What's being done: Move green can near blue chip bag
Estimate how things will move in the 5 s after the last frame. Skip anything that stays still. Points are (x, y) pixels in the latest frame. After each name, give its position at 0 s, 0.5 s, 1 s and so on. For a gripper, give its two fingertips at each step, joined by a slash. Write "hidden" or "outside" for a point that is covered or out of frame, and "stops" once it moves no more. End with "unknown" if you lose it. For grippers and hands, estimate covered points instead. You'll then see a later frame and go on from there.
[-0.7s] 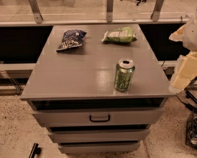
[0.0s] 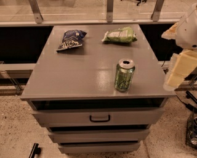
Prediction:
green soda can: (124, 75) (124, 75) (124, 75) (124, 75) (124, 75) (123, 79) (122, 82) (122, 83) (121, 72) (120, 61) (119, 61)
robot gripper: (163, 36)/(168, 89) (142, 38)/(154, 85) (130, 44)/(143, 86) (123, 51)/(136, 89) (117, 58)/(128, 91) (116, 66)/(123, 87) (116, 70)/(122, 87) (115, 71)/(122, 89) (114, 58)/(121, 78) (113, 46)/(119, 67) (113, 46)/(119, 67)

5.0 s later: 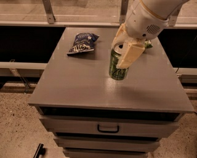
green soda can: (119, 61) (120, 61) (113, 57) (101, 51) (86, 44) (80, 44) (78, 47) (77, 51) (77, 54) (76, 57) (76, 60)
robot gripper: (113, 46)/(119, 67) (113, 47)/(120, 67) (106, 43)/(113, 63) (94, 38)/(101, 57) (78, 30)/(87, 48) (73, 30)/(81, 47) (70, 33)/(79, 50) (69, 37)/(78, 54) (69, 41)/(78, 57) (68, 45)/(78, 60) (67, 48)/(77, 62)

